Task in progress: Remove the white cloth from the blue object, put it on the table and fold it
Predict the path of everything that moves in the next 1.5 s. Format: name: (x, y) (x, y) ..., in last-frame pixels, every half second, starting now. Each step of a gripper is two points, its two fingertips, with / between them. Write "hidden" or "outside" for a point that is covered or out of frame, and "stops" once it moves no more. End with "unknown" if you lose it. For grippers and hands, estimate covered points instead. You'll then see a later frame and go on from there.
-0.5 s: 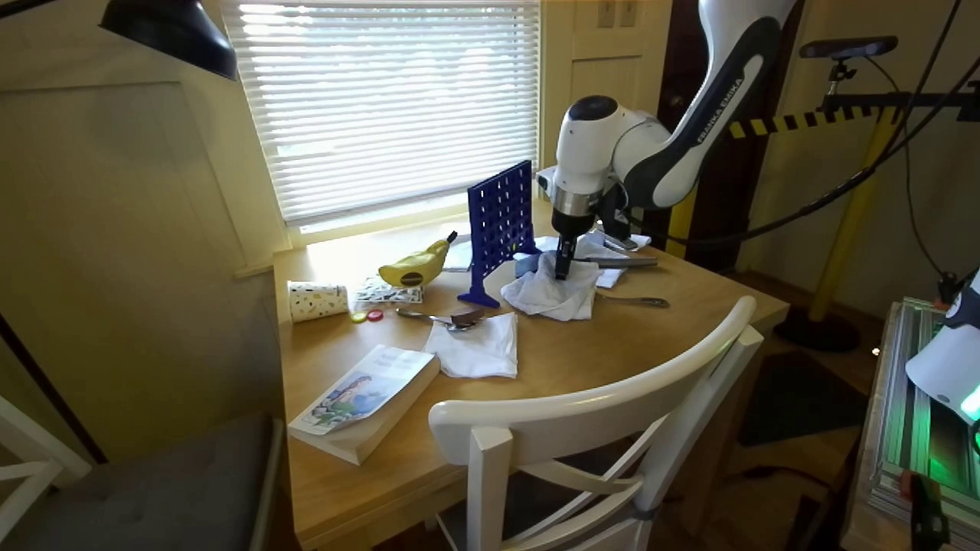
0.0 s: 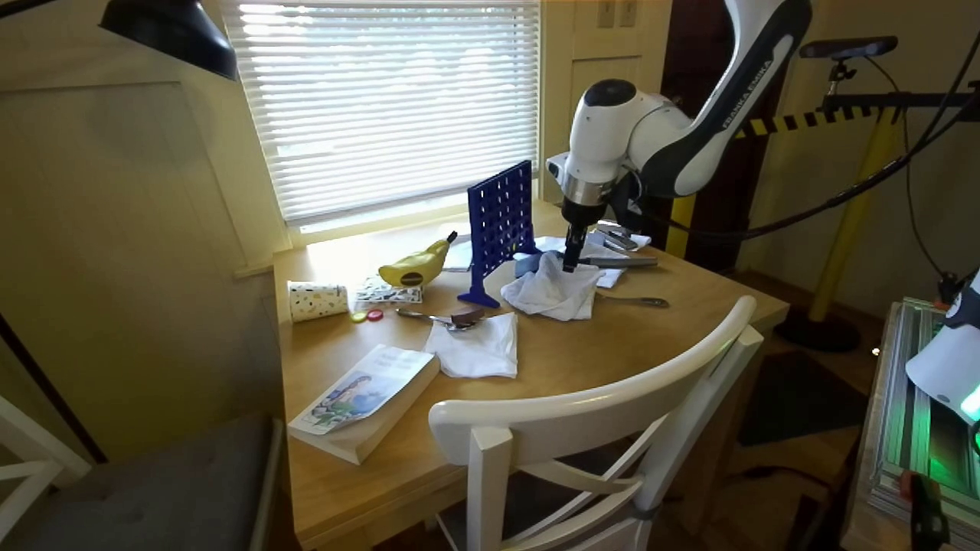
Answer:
gripper: (573, 241)/(567, 270) (579, 269)/(581, 285) (586, 274)/(595, 298) (622, 212)/(619, 233)

